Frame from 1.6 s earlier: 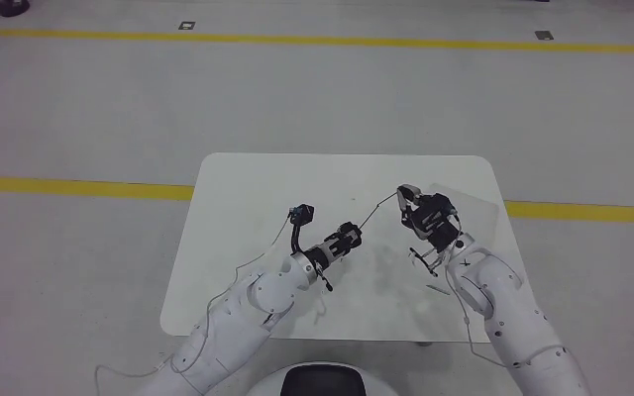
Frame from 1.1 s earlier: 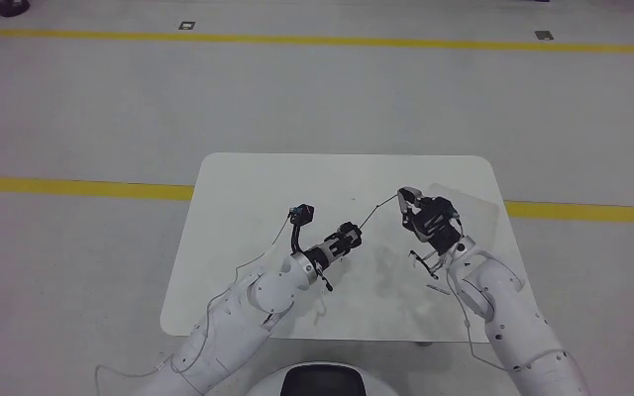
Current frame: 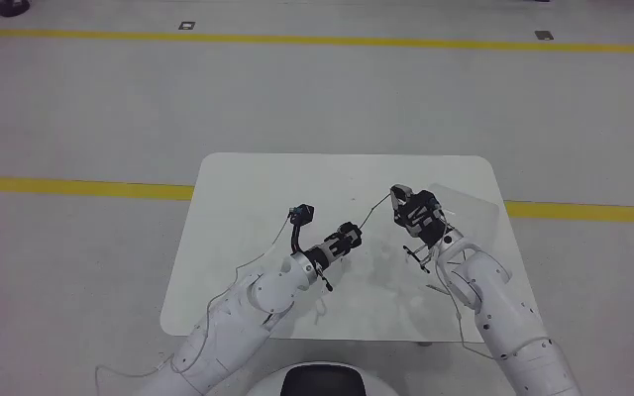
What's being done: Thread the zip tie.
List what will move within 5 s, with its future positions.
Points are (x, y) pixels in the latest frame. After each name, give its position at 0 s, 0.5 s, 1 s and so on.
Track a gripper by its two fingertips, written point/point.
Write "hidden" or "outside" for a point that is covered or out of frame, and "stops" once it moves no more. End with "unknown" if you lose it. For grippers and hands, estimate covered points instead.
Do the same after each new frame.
black zip tie: (365, 220) (365, 220) (366, 221) (366, 224) (368, 226) (373, 229) (378, 230) stops
black zip tie: (383, 199) (384, 201) (384, 204) (384, 206) (387, 208) (390, 210) stops
left gripper: (359, 229)/(357, 231) (359, 229)/(357, 231) (359, 229)/(357, 231) (360, 232)/(358, 234) (362, 234)/(360, 236) (367, 236)/(365, 238) (371, 239)/(369, 241) stops
right gripper: (390, 191)/(392, 189) (390, 195)/(392, 193) (390, 199)/(392, 197) (391, 201)/(393, 199) (394, 200)/(396, 198) (397, 202)/(399, 200) (400, 203)/(402, 201) stops

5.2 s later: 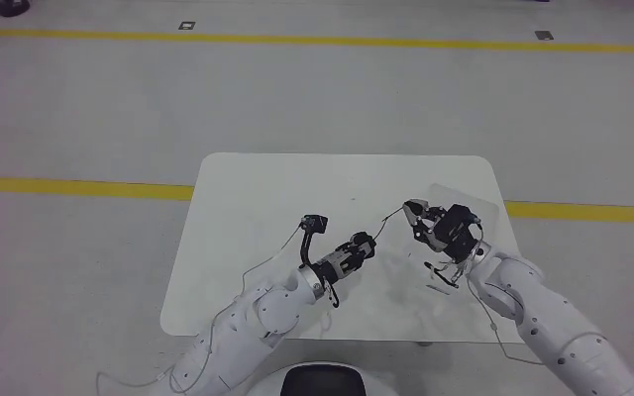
black zip tie: (379, 231) (378, 232) (378, 233) (381, 230) (383, 229) (383, 229) (383, 229) (388, 233) (392, 237) (393, 237) (392, 228)
black zip tie: (395, 212) (390, 214) (392, 216) (396, 215) (401, 215) (402, 216) (403, 217) (408, 222) (413, 226) (414, 226) (412, 216)
right gripper: (403, 206)/(404, 204) (398, 208)/(400, 206) (400, 208)/(401, 206) (400, 209)/(404, 203) (405, 209)/(416, 199) (405, 217)/(429, 193) (408, 227)/(444, 192) (419, 225)/(459, 188) (416, 223)/(456, 186) (410, 225)/(450, 187) (406, 229)/(442, 191)

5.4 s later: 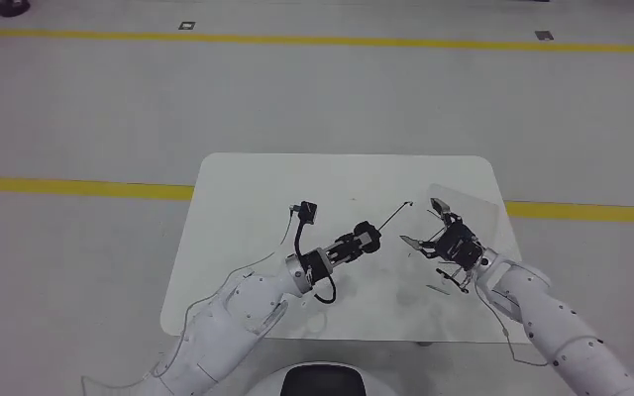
black zip tie: (391, 217) (382, 209) stops
black zip tie: (408, 203) (397, 194) (394, 192) (394, 193) (394, 193) (394, 193) (394, 193) (394, 193) (393, 194) stops
right gripper: (400, 236)/(431, 198) (399, 232)/(420, 203) (393, 233)/(417, 199) (386, 235)/(416, 193) (382, 218)/(407, 186) (379, 209)/(398, 185) (380, 209)/(396, 187) (380, 205)/(395, 185) stops

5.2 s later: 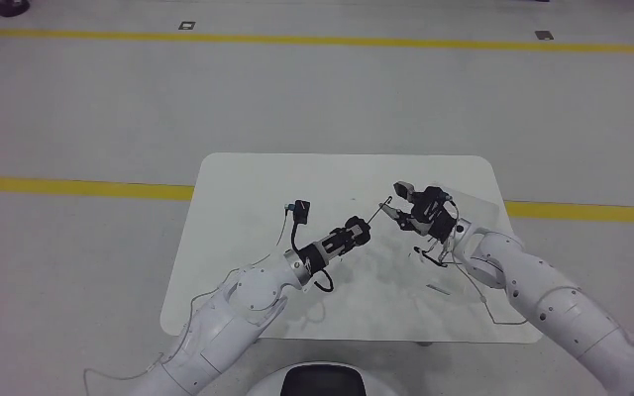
right gripper: (379, 204)/(394, 184) (378, 206)/(390, 189) (377, 207)/(386, 192) (380, 205)/(386, 192) (381, 204)/(386, 195) (382, 205)/(387, 196) (382, 206)/(387, 196) (384, 204)/(387, 198) (388, 202)/(389, 199) (388, 196)/(389, 193) (393, 189)/(394, 186)

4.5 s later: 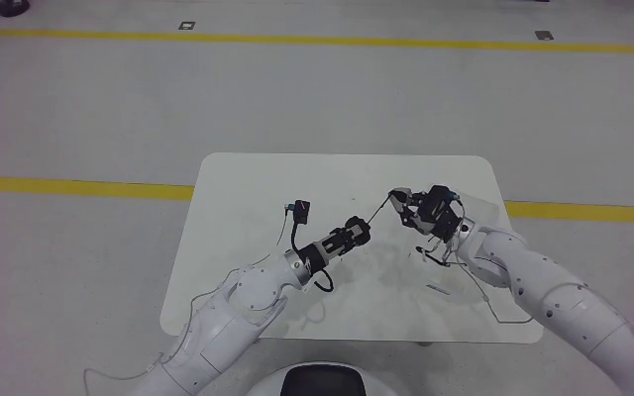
right gripper: (388, 196)/(389, 193) (393, 189)/(394, 186) (397, 183)/(398, 181) (400, 180)/(402, 178) (397, 183)/(408, 171) (394, 189)/(416, 164) (392, 194)/(426, 159) (406, 189)/(442, 155) (422, 188)/(459, 155) stops

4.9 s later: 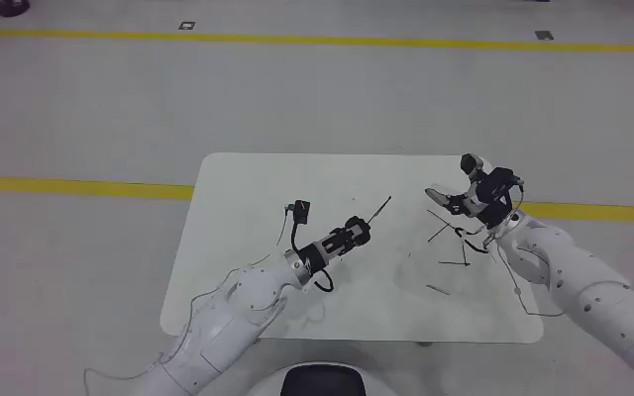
black zip tie: (378, 211) (378, 211) (358, 195) (328, 193) (327, 194) (326, 194) (326, 194) (326, 194) (323, 195) (319, 196) (316, 197)
black zip tie: (383, 205) (383, 205) (361, 192) (330, 190) (329, 191) (328, 192) (328, 192) (328, 192) (325, 193) (321, 194) (318, 195)
left gripper: (368, 224)/(366, 226) (368, 224)/(366, 226) (349, 208)/(348, 211) (322, 204)/(321, 207) (320, 205)/(319, 208) (319, 206)/(318, 209) (319, 206)/(318, 209) (319, 206)/(318, 209) (317, 206)/(316, 209) stops

